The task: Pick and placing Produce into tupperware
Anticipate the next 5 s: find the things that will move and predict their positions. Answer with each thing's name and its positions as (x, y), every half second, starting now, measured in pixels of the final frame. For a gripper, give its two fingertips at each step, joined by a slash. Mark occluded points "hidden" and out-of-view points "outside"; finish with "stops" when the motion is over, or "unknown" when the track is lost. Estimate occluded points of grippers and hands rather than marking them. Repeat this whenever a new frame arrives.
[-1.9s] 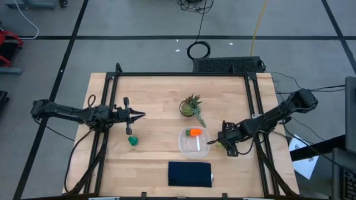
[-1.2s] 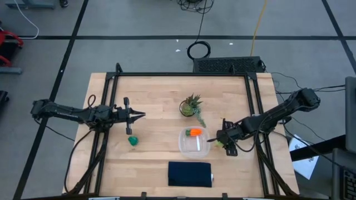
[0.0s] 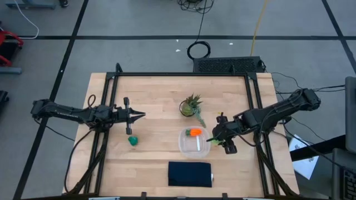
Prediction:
light green toy lettuce: (217, 140) (208, 134) (200, 134) (197, 141) stops
robot's right gripper: (218, 144)/(216, 136) (208, 140)/(206, 132) (200, 139)/(198, 131) (198, 146)/(196, 138) (198, 148)/(196, 141) (198, 147)/(196, 140) (198, 148)/(196, 140) (198, 148)/(196, 140) (199, 149)/(196, 140) (198, 141)/(196, 132) (198, 139)/(197, 134)

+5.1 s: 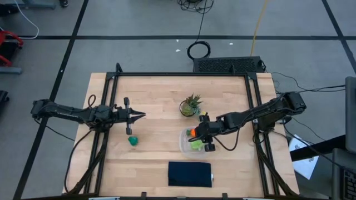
robot's left gripper: (146, 114)/(146, 115) (146, 114)/(146, 115) (145, 112)/(145, 113) (145, 113)/(145, 114) (145, 113)/(146, 114) (145, 113)/(146, 114) (145, 114)/(146, 115) (145, 113)/(146, 114) (146, 121)/(145, 122) (141, 130)/(140, 131) (138, 129)/(137, 130)
robot's right gripper: (198, 139)/(197, 135) (198, 136)/(198, 136) (206, 125)/(206, 125) (218, 116)/(218, 116) (222, 115)/(222, 115) (222, 116)/(222, 116) (224, 116)/(224, 116) (224, 119)/(224, 119) stops

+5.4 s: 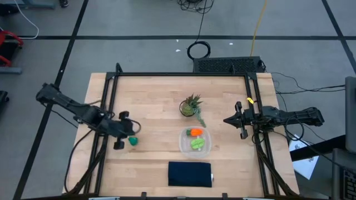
robot's left gripper: (135, 133)/(135, 134) (136, 137)/(136, 138) (136, 134)/(136, 141) (139, 130)/(137, 146) (137, 134)/(134, 148) (135, 133)/(131, 147) (137, 134)/(132, 147) (138, 134)/(134, 148) (137, 138)/(134, 147) (137, 138)/(134, 146) (136, 134)/(133, 142)

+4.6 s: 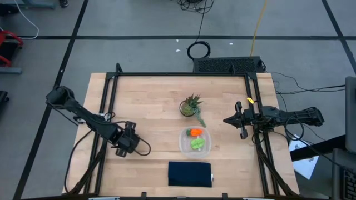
dark green toy pepper: hidden hidden hidden hidden (169, 133) (178, 133) (190, 139) (192, 146) stops
robot's left gripper: (135, 137)/(132, 145) (136, 134)/(134, 142) (142, 129)/(140, 137) (149, 122)/(147, 131) (166, 127)/(165, 136) (181, 129)/(178, 138) (194, 137)/(190, 145) (196, 144)/(192, 152) (193, 143)/(190, 151) (192, 140)/(191, 148) (194, 139)/(193, 147)

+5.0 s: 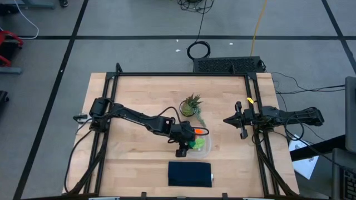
robot's left gripper: (194, 139)/(193, 147) (193, 139)/(193, 148) (191, 140)/(190, 148) (192, 140)/(189, 148) (192, 141)/(189, 148) (192, 140)/(189, 148) (193, 139)/(189, 149) (194, 140)/(190, 149) (185, 141)/(184, 142) (181, 127)/(181, 127) (166, 101)/(166, 101)

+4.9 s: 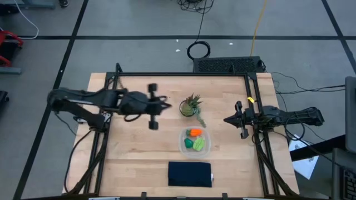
robot's left gripper: (173, 105)/(173, 105) (157, 105)/(157, 105) (143, 105)/(143, 105) (140, 119)/(140, 119) stops

